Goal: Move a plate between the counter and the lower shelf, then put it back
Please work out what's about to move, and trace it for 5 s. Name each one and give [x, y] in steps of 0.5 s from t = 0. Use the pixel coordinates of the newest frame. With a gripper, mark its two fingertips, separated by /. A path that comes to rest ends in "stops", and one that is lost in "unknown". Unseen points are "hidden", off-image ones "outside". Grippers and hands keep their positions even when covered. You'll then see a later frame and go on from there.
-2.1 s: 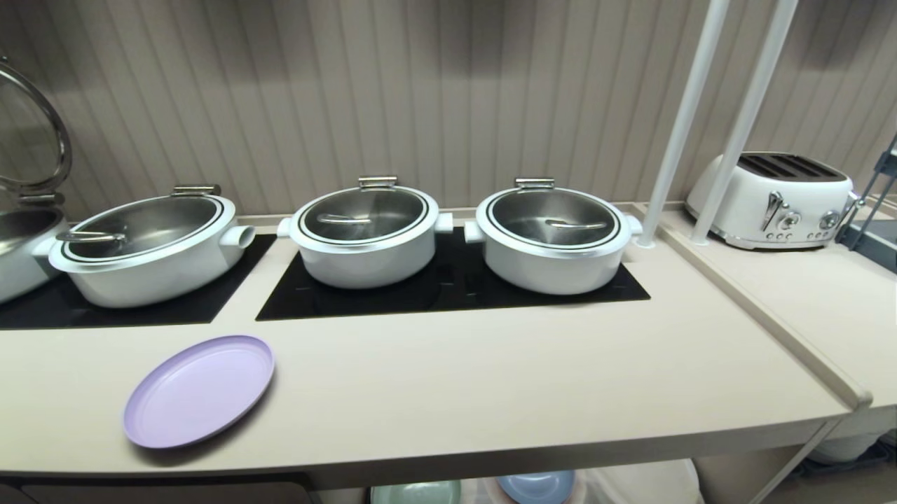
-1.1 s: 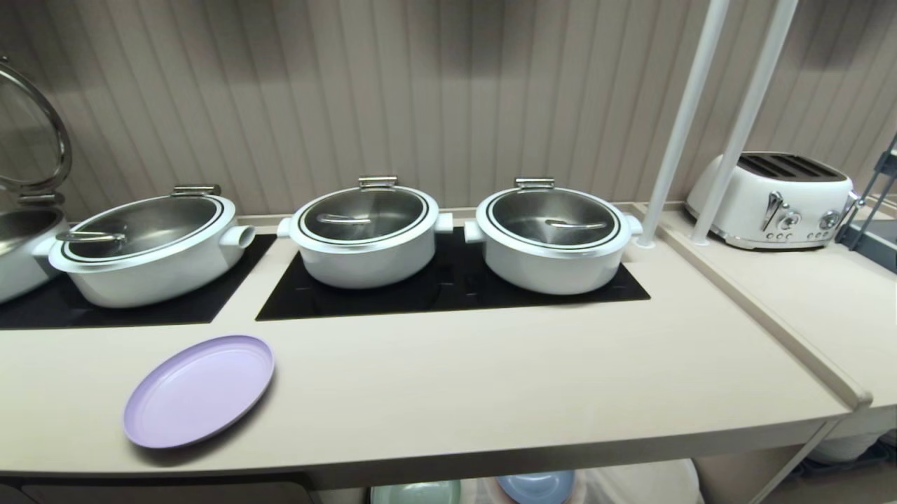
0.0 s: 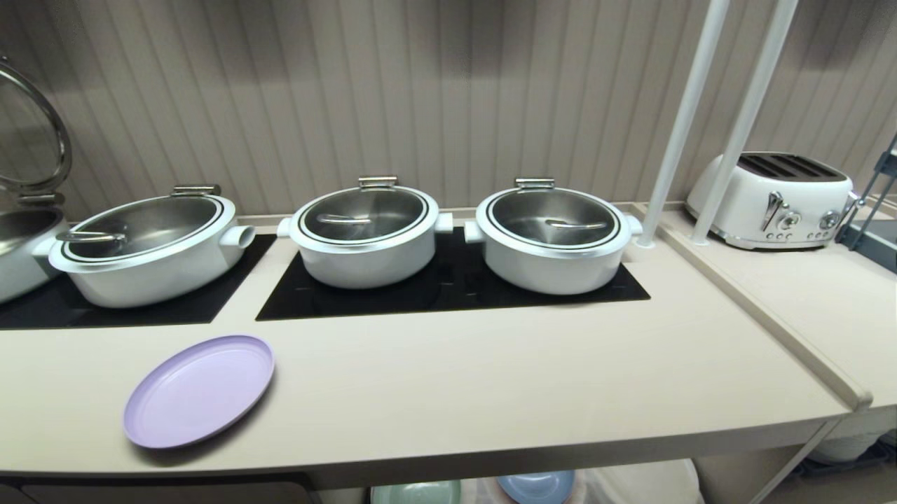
purple plate: [200, 391] [199, 392] [220, 395] [282, 397] [321, 399] [321, 399] [325, 389] [331, 377] stops

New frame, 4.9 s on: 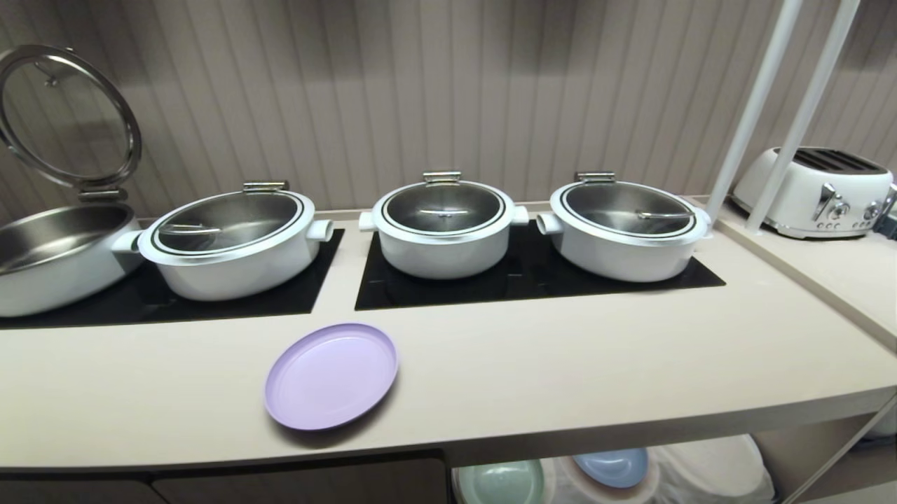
robot's left gripper: outside [44, 349]/[47, 349] [150, 401]/[153, 400] [223, 382]/[226, 381] [240, 382]/[274, 375] [234, 371]/[293, 360] [226, 375]/[291, 367] [229, 377]/[293, 370] [240, 377]/[303, 371] [245, 381]/[306, 375] [246, 384]/[306, 378]

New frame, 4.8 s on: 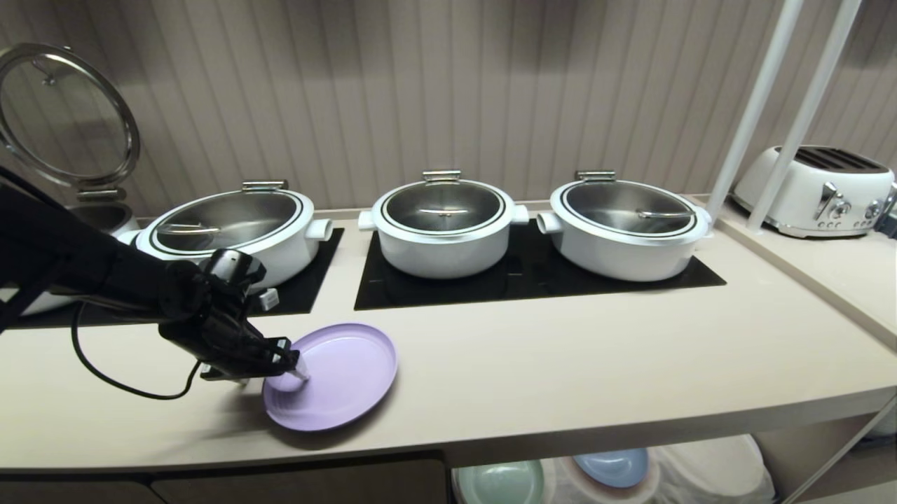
purple plate: [331, 377] [331, 377] [328, 379] [322, 388] [313, 411] [300, 441] [289, 471] [280, 493] [274, 503] stops
robot's left gripper: [245, 383]/[306, 377] [257, 384]/[294, 380] [269, 380]/[275, 379] [259, 391]/[264, 391] [241, 411]/[245, 410] [220, 447]/[225, 445] [196, 487]/[201, 485] outside outside stops

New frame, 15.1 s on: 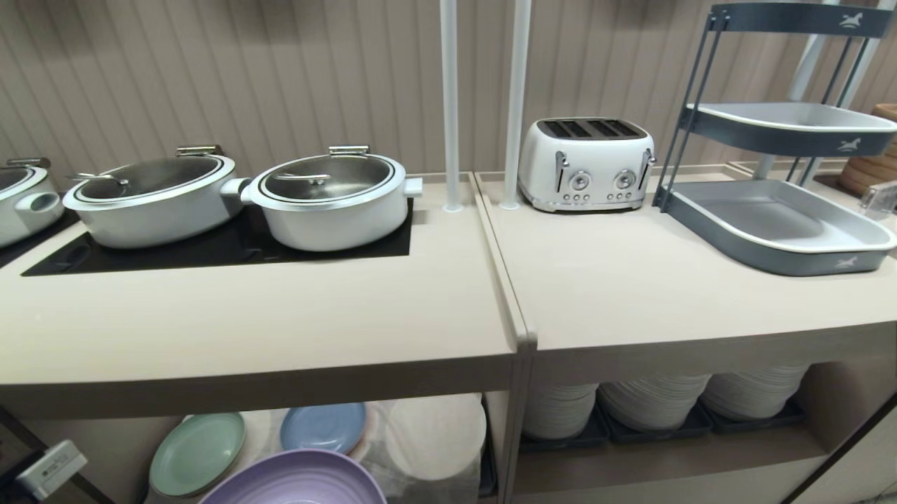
purple plate: [287, 503] [287, 503] [287, 503] [287, 503] [287, 503] [286, 503] [287, 503] [290, 503] [295, 503] [317, 478] [366, 441]
robot's left gripper: outside outside outside outside outside outside outside outside outside outside [284, 457]/[288, 454]

